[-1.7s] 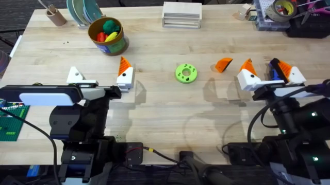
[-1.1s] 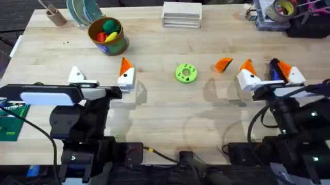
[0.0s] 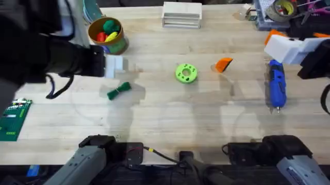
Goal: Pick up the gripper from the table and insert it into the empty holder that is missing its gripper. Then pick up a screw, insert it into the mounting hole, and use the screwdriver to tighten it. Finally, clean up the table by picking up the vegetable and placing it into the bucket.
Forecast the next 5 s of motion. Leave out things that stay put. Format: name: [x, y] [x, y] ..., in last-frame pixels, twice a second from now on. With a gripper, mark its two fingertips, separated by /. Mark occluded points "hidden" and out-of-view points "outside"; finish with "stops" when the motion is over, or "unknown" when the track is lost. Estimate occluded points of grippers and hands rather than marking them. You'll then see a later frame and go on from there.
left gripper: [80, 60]/[123, 63] [85, 61]/[126, 68] [90, 61]/[128, 73] [66, 40]/[115, 49] [48, 18]/[119, 30] [39, 4]/[125, 18] [39, 2]/[129, 14] [42, 6]/[133, 19] [64, 31]/[140, 45] [85, 48]/[146, 59] [100, 58]/[149, 68]

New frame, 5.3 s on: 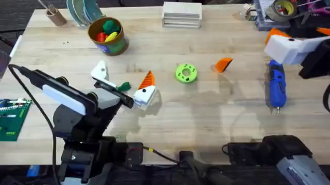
left gripper: [102, 61]/[150, 70] [103, 61]/[150, 70] [103, 61]/[150, 70] [109, 63]/[154, 76] [123, 67]/[163, 90] [138, 72]/[173, 105] [141, 73]/[175, 108] stops
right gripper: [272, 28]/[316, 29] [272, 28]/[316, 29] [272, 28]/[316, 29] [272, 28]/[316, 29] [272, 28]/[316, 29] [272, 28]/[316, 29] [264, 36]/[302, 37] [253, 46]/[285, 47] [242, 55]/[268, 57] [221, 72]/[240, 68] [217, 71]/[234, 65]

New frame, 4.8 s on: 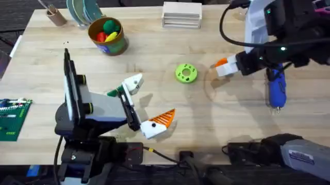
orange gripper finger: [223, 65] [223, 65] [224, 65] [224, 62] [223, 51] [216, 45] [179, 64] [163, 73] [154, 79] [153, 85] [151, 84]
right gripper: [218, 72]/[235, 66] [216, 69]/[232, 62] [219, 67]/[229, 63] [222, 63]/[227, 61] [224, 49]/[228, 50] [218, 41]/[223, 45] [185, 59]/[189, 64] [170, 68]/[174, 74] [161, 75]/[165, 82] [159, 79]/[164, 86] [157, 78]/[162, 86]

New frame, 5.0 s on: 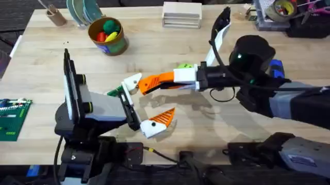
orange gripper finger: [151, 84] [140, 81] [134, 78] [131, 77] [132, 78] [137, 80] [143, 83] [146, 85] stops
left gripper: [141, 73]/[175, 107] [136, 70]/[171, 100] [131, 69]/[169, 96] [129, 68]/[168, 93] [130, 68]/[168, 94] [135, 71]/[171, 100] [141, 74]/[174, 107] [144, 76]/[176, 111] stops
right gripper: [157, 78]/[162, 86] [145, 76]/[150, 83] [136, 70]/[141, 79] [133, 69]/[139, 77] [136, 64]/[142, 72] [148, 53]/[154, 61] [159, 42]/[165, 49] [177, 39]/[183, 46] [183, 72]/[188, 72] [182, 83]/[189, 79] [181, 83]/[189, 78]

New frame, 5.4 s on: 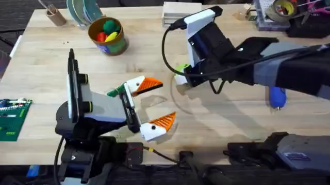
right gripper: [180, 83]/[189, 78] [182, 82]/[188, 78] [183, 81]/[188, 78] [185, 80]/[188, 78] [186, 81]/[189, 79] [185, 63]/[187, 62] [184, 45]/[186, 44] [154, 66]/[156, 65] [139, 78]/[142, 77] [136, 82]/[138, 82] [136, 85]/[138, 84]

